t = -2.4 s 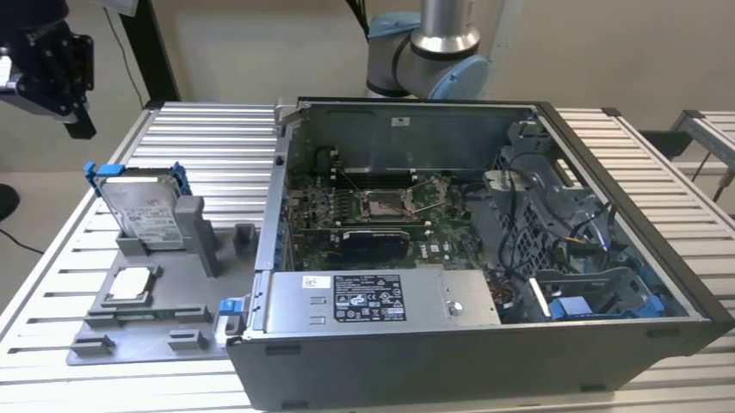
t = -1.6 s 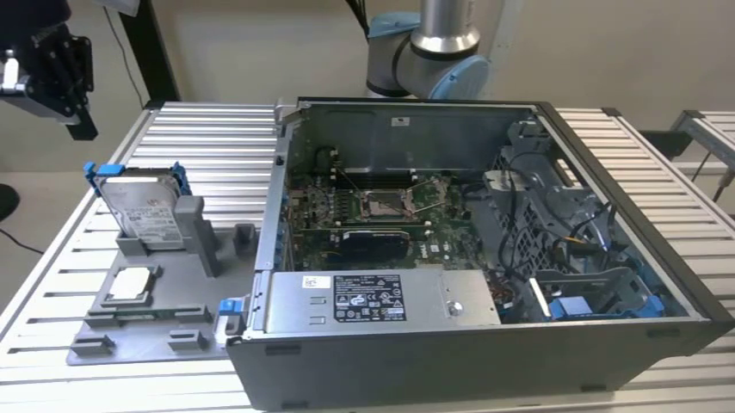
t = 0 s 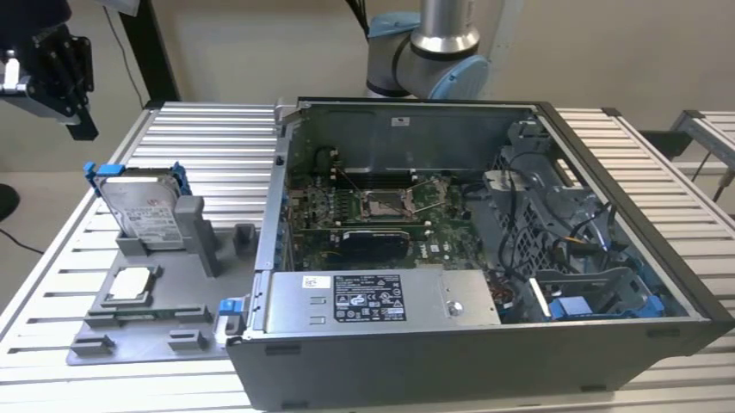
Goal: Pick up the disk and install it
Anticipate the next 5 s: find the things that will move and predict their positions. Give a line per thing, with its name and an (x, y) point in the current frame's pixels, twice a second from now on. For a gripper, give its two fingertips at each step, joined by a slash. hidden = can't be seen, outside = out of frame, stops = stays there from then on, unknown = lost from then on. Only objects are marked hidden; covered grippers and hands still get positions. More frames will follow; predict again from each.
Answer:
gripper: (88, 137)/(88, 137) (97, 107)/(66, 150) (97, 107)/(67, 150) (97, 107)/(67, 150) (97, 108)/(68, 152) (100, 113)/(71, 157) (103, 118)/(75, 161) (106, 122)/(80, 166) (109, 127)/(83, 171) (111, 132)/(86, 176) (113, 136)/(89, 180)

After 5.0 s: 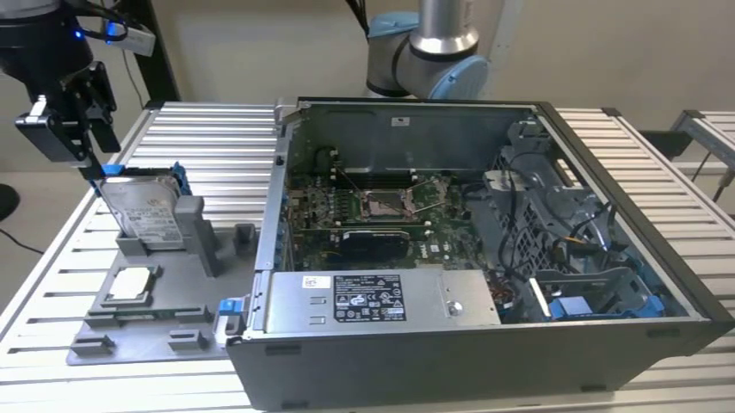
gripper: (113, 136)/(89, 180) (115, 140)/(92, 184) (117, 144)/(94, 188) (118, 147)/(97, 191) (120, 149)/(99, 193) (122, 152)/(101, 196) (124, 155)/(104, 199) (126, 157)/(106, 202) (129, 159)/(107, 204) stops

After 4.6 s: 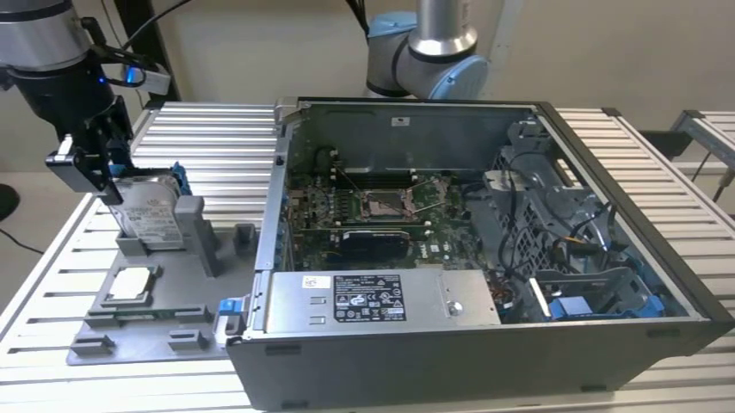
gripper: (130, 162)/(109, 206) (132, 163)/(110, 208) (133, 165)/(112, 210) (133, 166)/(112, 211) (134, 167)/(113, 212) (134, 167)/(113, 212) (134, 168)/(113, 212) (128, 196)/(128, 196) stops

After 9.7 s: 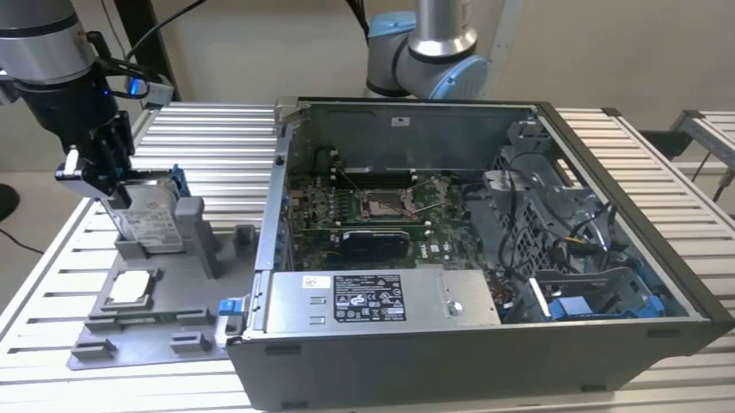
hard drive in blue caddy: (148, 210) (147, 209) (147, 208) (146, 207) (145, 203) (142, 198) (141, 195) (139, 190) (138, 188) (136, 185) (134, 181)
gripper: (127, 198)/(127, 198) (127, 199)/(127, 199) (127, 199)/(127, 199) (125, 195)/(125, 195) (122, 191)/(122, 191) (119, 186)/(119, 186) (116, 181)/(116, 181) (114, 177)/(114, 177) (112, 173)/(112, 173) (110, 169)/(110, 169) (107, 164)/(107, 164)

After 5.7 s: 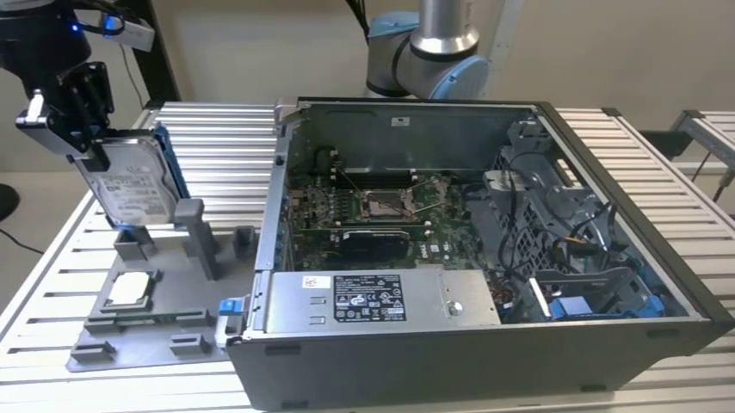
hard drive in blue caddy: (132, 177) (131, 173) (130, 170) (129, 166) (127, 163) (126, 161) (124, 158) (123, 155) (120, 150) (118, 145) (116, 142)
gripper: (105, 161)/(105, 161) (104, 158)/(104, 158) (102, 154)/(102, 154) (100, 150)/(100, 150) (98, 147)/(98, 147) (96, 143)/(96, 143) (93, 140)/(93, 140) (91, 136)/(91, 136) (89, 131)/(89, 131) (86, 126)/(86, 126) (83, 120)/(83, 120)

